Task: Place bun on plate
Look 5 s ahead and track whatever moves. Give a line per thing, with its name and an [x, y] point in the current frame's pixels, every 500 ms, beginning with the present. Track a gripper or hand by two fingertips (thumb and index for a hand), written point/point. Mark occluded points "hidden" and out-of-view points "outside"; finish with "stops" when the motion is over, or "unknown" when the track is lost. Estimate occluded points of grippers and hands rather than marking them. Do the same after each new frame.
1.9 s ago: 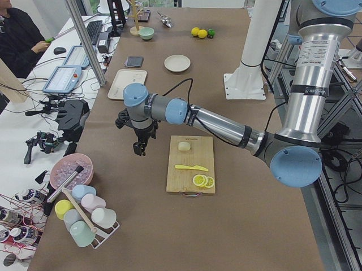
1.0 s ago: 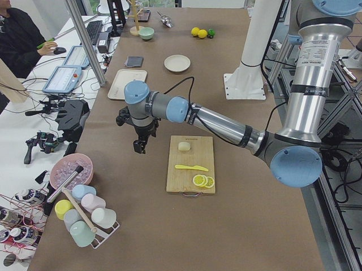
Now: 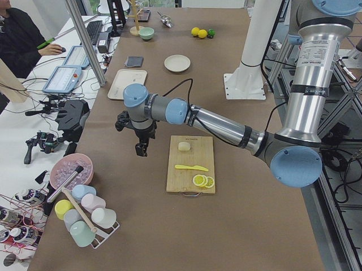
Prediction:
person's hand: [60, 53]/[63, 49] [59, 53]/[63, 49] [59, 53]/[64, 48] [73, 42]/[77, 38] [87, 30]/[91, 27] [90, 26]/[94, 24] [85, 25]/[89, 24] [59, 35]/[63, 37] [44, 44]/[47, 47] [57, 54]/[62, 49] [57, 54]/[62, 49]
robot's left gripper: [145, 156]/[153, 140] [148, 161]/[155, 145] [150, 164]/[156, 147] [148, 163]/[155, 146] [148, 160]/[153, 143] [146, 159]/[153, 142] [147, 156]/[154, 140] stops
robot's right gripper: [176, 7]/[176, 2] [176, 7]/[176, 2] [176, 7]/[175, 2] [175, 7]/[175, 2] [175, 7]/[174, 3] [172, 16]/[171, 13] [171, 30]/[171, 27] [173, 43]/[173, 39] [174, 50]/[173, 46] [174, 54]/[173, 51] [174, 57]/[174, 54]

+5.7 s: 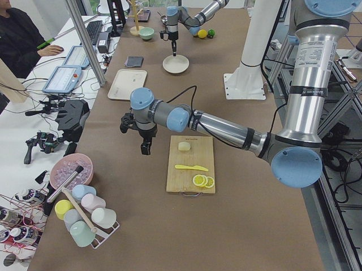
pale bun: [184, 146] [184, 146] [184, 146] [184, 146] [184, 146] [182, 141] [180, 134] [171, 104] [174, 87] [178, 76] [178, 78]
round cream plate: [176, 64] [175, 67] [175, 71] [176, 73] [177, 76] stops
robot's left gripper: [148, 154]/[153, 138] [158, 140]/[159, 125] [179, 150]/[178, 136] [185, 155]/[184, 143] [185, 154]/[185, 144] [185, 150]/[185, 145] [180, 138]/[180, 134] [171, 106]/[171, 103] [174, 83]/[174, 81] [178, 78]/[178, 75] [178, 79]/[178, 76]
robot's right gripper: [174, 56]/[174, 56] [172, 56]/[172, 56] [175, 63]/[175, 63] [176, 67]/[176, 67] [177, 68]/[177, 68] [175, 66]/[175, 66] [169, 52]/[170, 49] [167, 40]/[168, 38] [167, 33]/[168, 30] [168, 30]/[168, 27] [168, 30]/[168, 27]

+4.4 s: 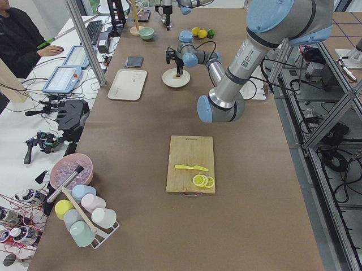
person's hand: [58, 54]/[63, 49] [58, 54]/[63, 49] [58, 54]/[63, 49] [58, 54]/[63, 49] [58, 54]/[63, 49] [58, 54]/[63, 49] [58, 54]/[63, 49] [58, 54]/[63, 49] [56, 53]/[62, 49] [50, 47]/[55, 47] [45, 41]/[49, 45]
robot's left gripper: [178, 78]/[178, 75] [178, 79]/[178, 76] [179, 80]/[178, 76] [179, 80]/[179, 77] [179, 81]/[179, 75] [169, 82]/[170, 72] [158, 114]/[162, 101] [159, 157]/[165, 141] [156, 186]/[162, 167] [148, 201]/[157, 182] [146, 202]/[155, 183]
robot's right gripper: [168, 30]/[168, 27] [168, 30]/[168, 27] [168, 31]/[168, 28] [168, 31]/[168, 28] [168, 31]/[168, 28] [166, 26]/[166, 23] [165, 15]/[165, 10] [168, 11]/[167, 6] stops

